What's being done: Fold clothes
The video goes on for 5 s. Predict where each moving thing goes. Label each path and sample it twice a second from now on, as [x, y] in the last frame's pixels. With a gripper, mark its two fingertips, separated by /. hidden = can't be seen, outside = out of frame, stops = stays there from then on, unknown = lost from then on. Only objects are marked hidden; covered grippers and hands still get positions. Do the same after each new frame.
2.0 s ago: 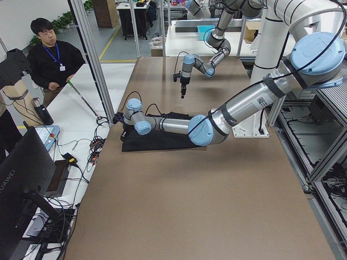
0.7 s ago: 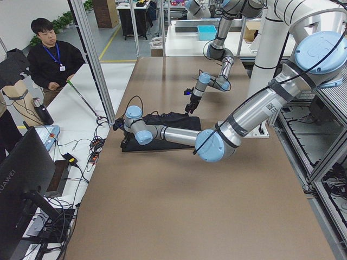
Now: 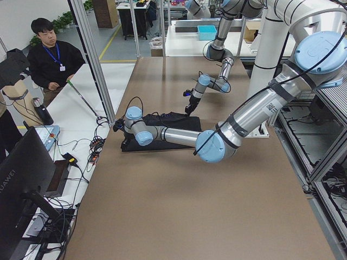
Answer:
black shirt: [162, 132] [166, 130] [170, 128] [173, 128] [175, 127] stops
right gripper: [186, 115]/[188, 116] [190, 112]/[192, 113] [195, 109]/[196, 109] [196, 109]/[198, 110] [198, 110]/[200, 111] [194, 111]/[196, 112] [189, 113]/[191, 114] stops

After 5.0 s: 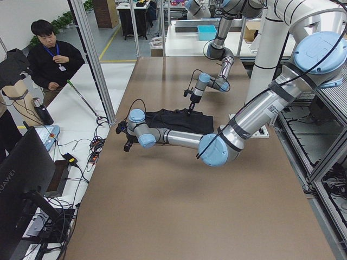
left gripper: [124, 150]/[128, 152] [124, 150]/[128, 152] [124, 150]/[128, 152] [136, 152]/[140, 153] [158, 152]/[162, 153] [185, 150]/[187, 151] [201, 147]/[203, 149] [206, 144]/[208, 146] [210, 142]/[212, 144] stops
right gripper: [188, 114]/[190, 115] [191, 113]/[193, 114] [193, 112]/[196, 113] [194, 110]/[197, 111] [193, 108]/[196, 109] [192, 107]/[194, 108] [191, 107]/[193, 108] [191, 107]/[193, 108] [191, 107]/[193, 108] [195, 109]/[198, 110] [200, 111]/[203, 112]

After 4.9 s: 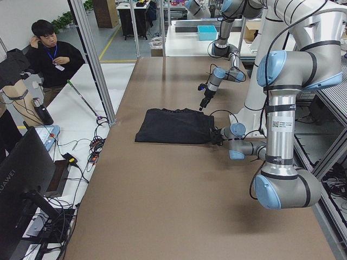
black shirt: [177, 127] [177, 127] [177, 127] [177, 127] [177, 127] [177, 127] [177, 126] [179, 125] [184, 123] [182, 122] [180, 121]
left gripper: [209, 141]/[211, 143] [209, 141]/[211, 143] [209, 141]/[211, 143] [209, 141]/[211, 143] [210, 141]/[210, 143] [210, 141]/[210, 142] [210, 139]/[211, 141] [212, 135]/[213, 136] [216, 128]/[216, 129] [203, 121]/[204, 122] [188, 114]/[189, 114]
right gripper: [199, 110]/[202, 111] [201, 112]/[203, 113] [201, 113]/[203, 114] [201, 114]/[203, 115] [202, 114]/[204, 114] [203, 114]/[204, 114] [203, 112]/[205, 113] [206, 109]/[207, 109] [211, 104]/[212, 105] [201, 99]/[203, 99] [189, 93]/[191, 94]

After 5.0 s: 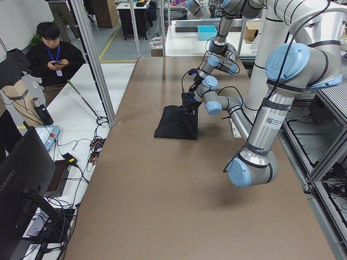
black shirt: [179, 121] [176, 122] [173, 122] [170, 122] stops
left gripper: [187, 113]/[188, 114] [175, 118]/[176, 119] [163, 123]/[165, 124] [153, 127]/[155, 128] [153, 128]/[155, 129] [152, 128]/[156, 129] [152, 129]/[156, 130] [152, 130]/[156, 132] [152, 132]/[156, 133] [151, 133]/[155, 134] [147, 146]/[151, 148]
right gripper: [188, 93]/[190, 94] [179, 95]/[181, 96] [170, 98]/[172, 99] [164, 101]/[165, 102] [172, 103]/[175, 105] [181, 106]/[184, 108] [175, 105]/[179, 106] [170, 103]/[173, 105] [163, 102]/[166, 103] [154, 102]/[156, 103] [157, 97]/[159, 98]

